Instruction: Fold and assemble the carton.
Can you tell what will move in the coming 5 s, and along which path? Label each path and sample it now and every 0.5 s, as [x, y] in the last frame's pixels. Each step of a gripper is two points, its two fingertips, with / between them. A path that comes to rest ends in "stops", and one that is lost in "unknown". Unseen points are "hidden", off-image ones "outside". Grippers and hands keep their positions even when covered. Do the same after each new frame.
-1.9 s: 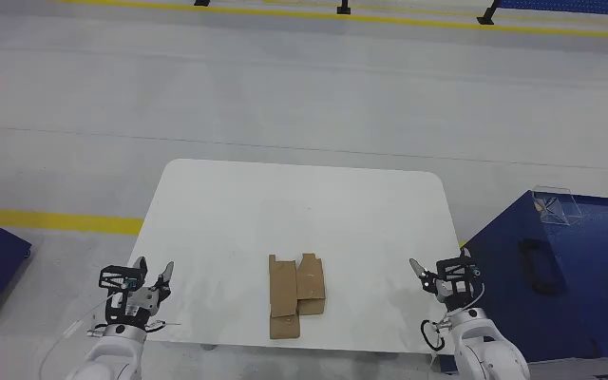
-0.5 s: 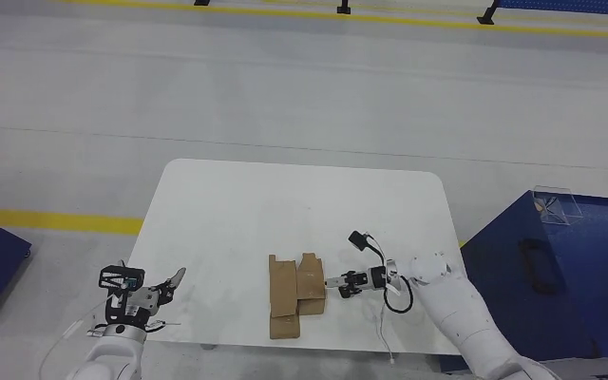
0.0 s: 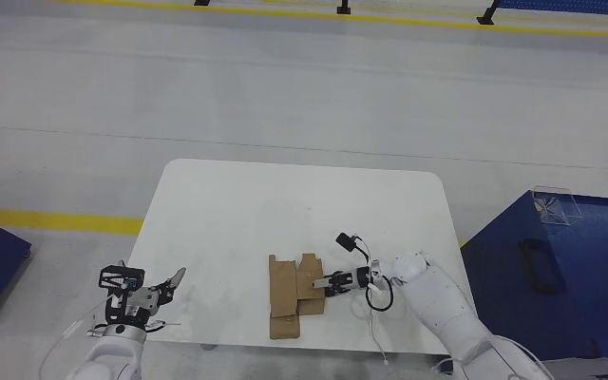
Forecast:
brown cardboard carton: [295, 293] [291, 289] [308, 257] [323, 230] [330, 228] [339, 220] [383, 190] [426, 160] [467, 133] [501, 116] [526, 130]
robot's right gripper: [312, 283]/[324, 288] [307, 284]/[308, 284] [319, 232]/[319, 232] [353, 233]/[353, 233] [353, 234]/[353, 233] [369, 237]/[368, 237] [404, 213]/[403, 214] [402, 214]/[401, 215] [434, 162]/[433, 163] [400, 174]/[400, 174] [550, 141]/[549, 142]

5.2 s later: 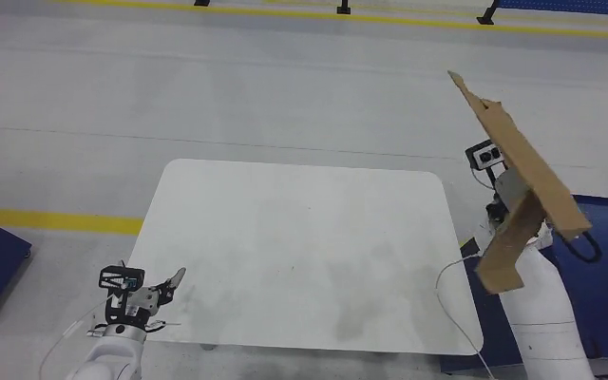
brown cardboard carton: [523, 185] [410, 214] [427, 185] [473, 141] [442, 179] [410, 217] [448, 180] [377, 237] [500, 198] [415, 204] [453, 177]
robot's right gripper: [538, 180]/[536, 180] [428, 230]/[427, 230] [458, 217]/[457, 217] [501, 177]/[501, 176] [446, 214]/[447, 213] [432, 229]/[432, 228] [459, 213]/[459, 212] [411, 251]/[411, 251] [497, 219]/[496, 219] [425, 214]/[425, 215] [439, 195]/[439, 195]

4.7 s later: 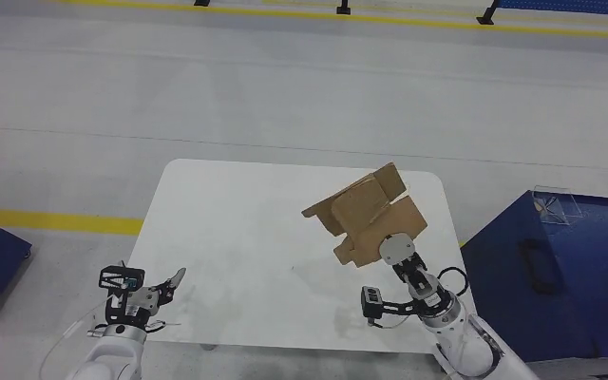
brown cardboard carton: [371, 215] [508, 152] [409, 275] [371, 269] [325, 297] [301, 324] [295, 330] [291, 329] [306, 283] [329, 258] [341, 263]
robot's left gripper: [125, 261]/[187, 269] [125, 261]/[187, 269] [125, 261]/[187, 269] [126, 261]/[188, 269] [226, 299]/[233, 274] [272, 329]/[282, 313] [285, 332]/[285, 331] [285, 334]/[285, 334] [291, 264]/[291, 263] [326, 264]/[325, 264] [328, 262]/[327, 262]
robot's right gripper: [387, 234]/[387, 234] [508, 180]/[507, 180] [444, 276]/[443, 276] [413, 269]/[412, 270] [355, 295]/[355, 296] [329, 319]/[328, 319] [322, 328]/[322, 328] [342, 316]/[316, 337] [380, 305]/[351, 289] [381, 301]/[350, 277] [349, 301]/[341, 292]

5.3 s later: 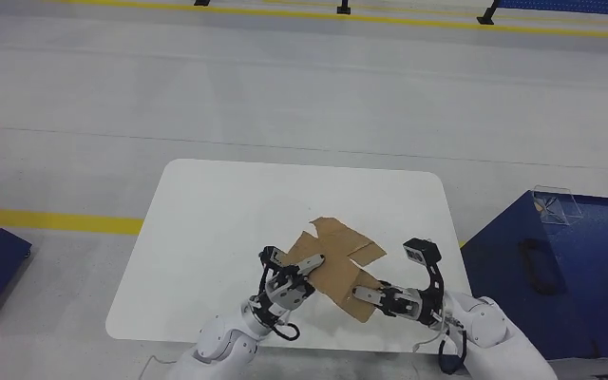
brown cardboard carton: [337, 264] [340, 253] [335, 269] [334, 285] [337, 301] [332, 311] [325, 319] [317, 327] [314, 327] stops
robot's left gripper: [327, 257]/[323, 254] [291, 243]/[250, 221] [281, 242]/[252, 221] [275, 237]/[242, 222] [282, 236]/[251, 221] [304, 250]/[274, 230] [304, 250]/[274, 230] [289, 240]/[245, 219] [293, 250]/[264, 217] [304, 279]/[293, 238] [310, 288]/[302, 246]
robot's right gripper: [353, 290]/[352, 290] [354, 283]/[354, 282] [336, 299]/[336, 299] [334, 302]/[334, 302] [343, 328]/[343, 327] [344, 338]/[344, 338] [344, 338]/[344, 338] [332, 349]/[332, 349] [316, 341]/[316, 341] [322, 345]/[322, 345] [329, 344]/[328, 344]

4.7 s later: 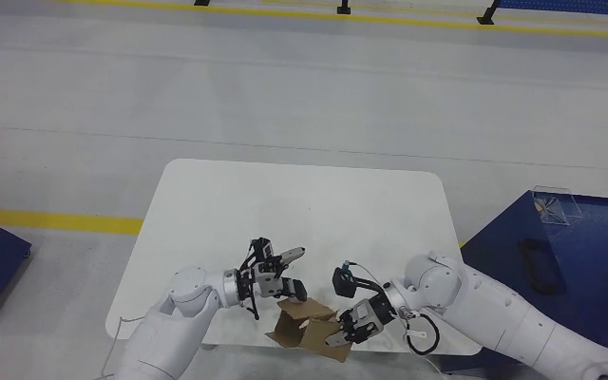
brown cardboard carton: [310, 327] [314, 325] [317, 318] [316, 314] [316, 318] [316, 323] [316, 324] [316, 322] [313, 321] [308, 319] [302, 316]
robot's left gripper: [309, 290]/[303, 247] [308, 280]/[297, 242] [293, 266]/[297, 246] [245, 292]/[292, 304] [258, 294]/[305, 308] [254, 301]/[302, 317] [265, 304]/[312, 320] [275, 304]/[311, 316] [298, 314]/[299, 314] [294, 303]/[294, 303] [294, 303]/[294, 303]
robot's right gripper: [325, 345]/[325, 345] [329, 344]/[329, 344] [329, 337]/[329, 336] [329, 334]/[329, 334] [327, 338]/[327, 338] [325, 340]/[325, 339] [326, 338]/[326, 338] [328, 341]/[328, 340] [328, 341]/[328, 341] [338, 358]/[329, 322] [371, 298]/[356, 265]

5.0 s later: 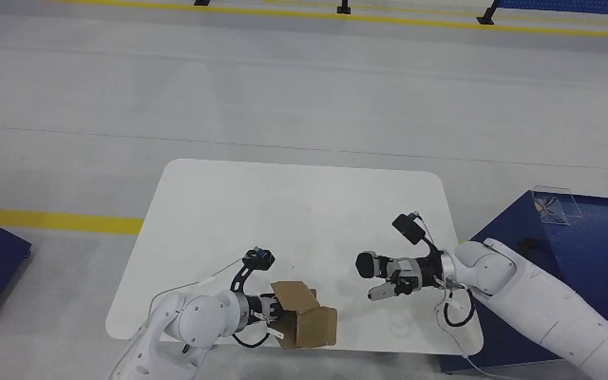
brown cardboard carton: [302, 316] [312, 296] [321, 276] [327, 263] [326, 261] [326, 258] [326, 256] [325, 254] [324, 253] [327, 256] [332, 263]
robot's left gripper: [294, 303]/[294, 303] [312, 310]/[313, 309] [322, 299]/[323, 298] [333, 288]/[333, 287] [330, 272]/[330, 271] [333, 271]/[333, 270] [336, 273]/[336, 272] [334, 270]/[334, 269] [332, 266]/[332, 266] [336, 271]/[336, 270] [341, 284]/[341, 283]
robot's right gripper: [371, 298]/[356, 265] [374, 293]/[358, 259] [384, 268]/[371, 238] [392, 255]/[374, 229] [390, 235]/[392, 211] [379, 251]/[391, 223] [354, 275]/[369, 246] [358, 263]/[370, 236] [352, 273]/[362, 241] [359, 257]/[374, 233] [347, 253]/[366, 231]

